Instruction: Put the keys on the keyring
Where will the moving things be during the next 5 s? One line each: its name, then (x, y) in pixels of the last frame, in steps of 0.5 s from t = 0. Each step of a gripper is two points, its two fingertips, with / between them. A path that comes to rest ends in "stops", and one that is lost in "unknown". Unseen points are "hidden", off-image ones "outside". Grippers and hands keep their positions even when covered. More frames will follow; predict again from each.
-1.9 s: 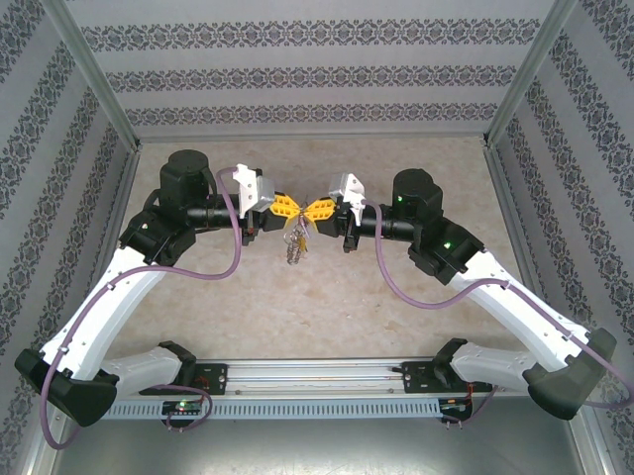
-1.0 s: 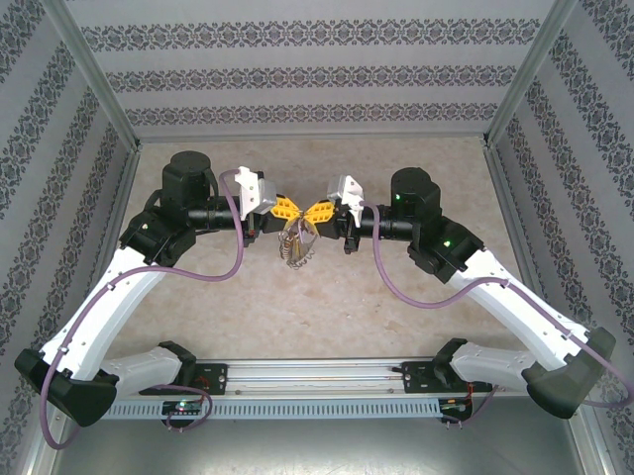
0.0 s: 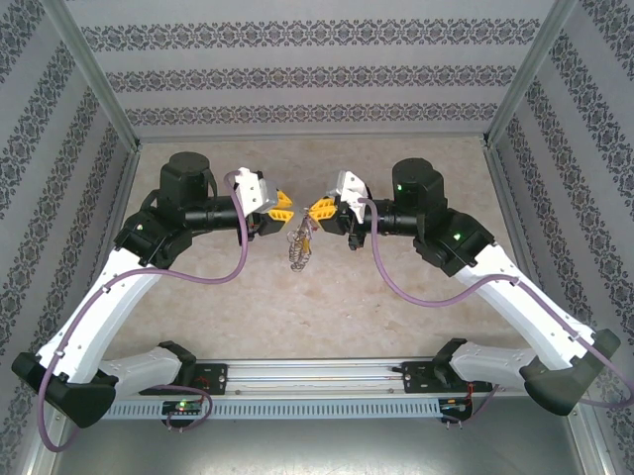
key with lavender tag: (308, 221) (308, 227) (306, 236) (308, 236) (309, 230) (310, 227) (311, 228) (309, 227) (308, 226) (307, 224) (307, 220)
robot's left gripper: (292, 205)/(294, 215) (301, 209)/(302, 219) (304, 212)/(306, 221) (304, 220)/(305, 221) (308, 219)/(308, 219) (305, 217)/(305, 217) (304, 216)/(304, 217) (304, 217)/(304, 217) (302, 215)/(302, 216) stops
robot's right gripper: (311, 214)/(311, 214) (312, 217)/(312, 217) (308, 223)/(308, 223) (308, 223)/(308, 223) (317, 231)/(319, 221) (313, 226)/(314, 220) (311, 223)/(311, 223) (306, 221)/(306, 221) (310, 216)/(310, 216) (314, 215)/(317, 206) (315, 224)/(319, 209)

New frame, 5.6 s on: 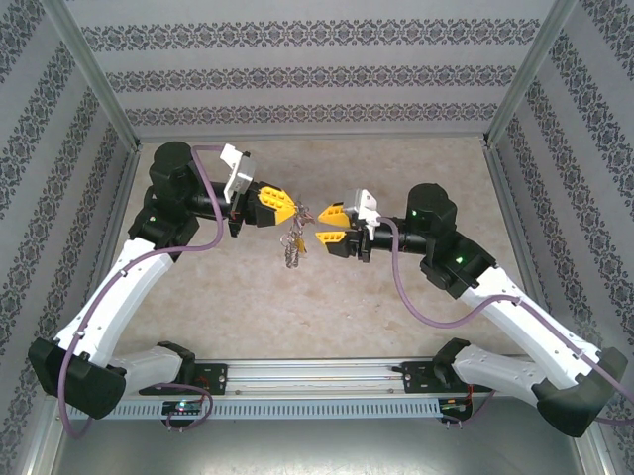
gray metal keyring plate with tagged keys: (294, 237) (294, 237) (291, 239) (288, 240) (287, 240) (293, 236) (297, 236) (289, 231) (281, 231) (293, 236) (303, 242)
robot's left gripper: (294, 209)/(294, 209) (293, 206)/(293, 207) (293, 207)/(293, 208) (291, 206)/(291, 206) (288, 204)/(288, 205) (288, 208)/(289, 209) (282, 205)/(286, 215) (258, 188)/(267, 197) (248, 184)/(258, 192) stops
robot's right gripper: (315, 235)/(318, 221) (302, 237)/(302, 229) (295, 233)/(297, 221) (295, 222)/(295, 222) (309, 215)/(309, 215) (310, 212)/(310, 212) (310, 209)/(310, 209) (295, 211)/(295, 211) (298, 208)/(298, 208) (328, 235)/(328, 235) (344, 239)/(344, 239)

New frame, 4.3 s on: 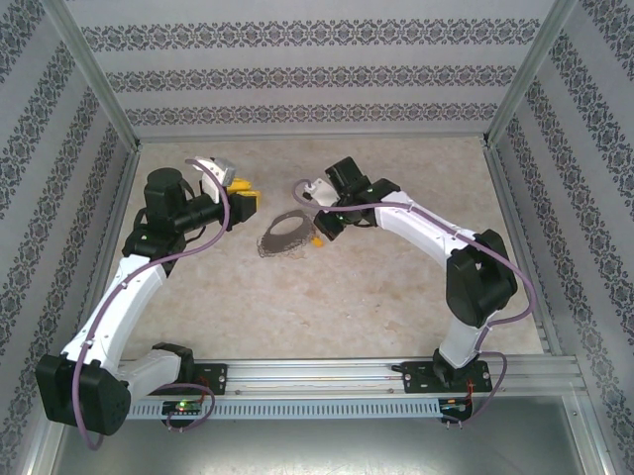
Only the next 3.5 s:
gray metal keyring plate with tagged keys: (287, 234) (300, 240) (304, 242) stops
robot's left gripper: (250, 185)/(260, 194) (252, 183)/(261, 193) (251, 182)/(260, 192) (252, 183)/(261, 192) (230, 204)/(260, 211) (198, 214)/(233, 215) (185, 209)/(222, 210) (191, 224)/(225, 226)
robot's right gripper: (319, 224)/(319, 224) (341, 236)/(341, 236) (342, 239)/(347, 237) (351, 227)/(365, 219) (378, 224)/(412, 212) (411, 225)/(446, 225) (416, 219)/(451, 222) (417, 218)/(452, 222)

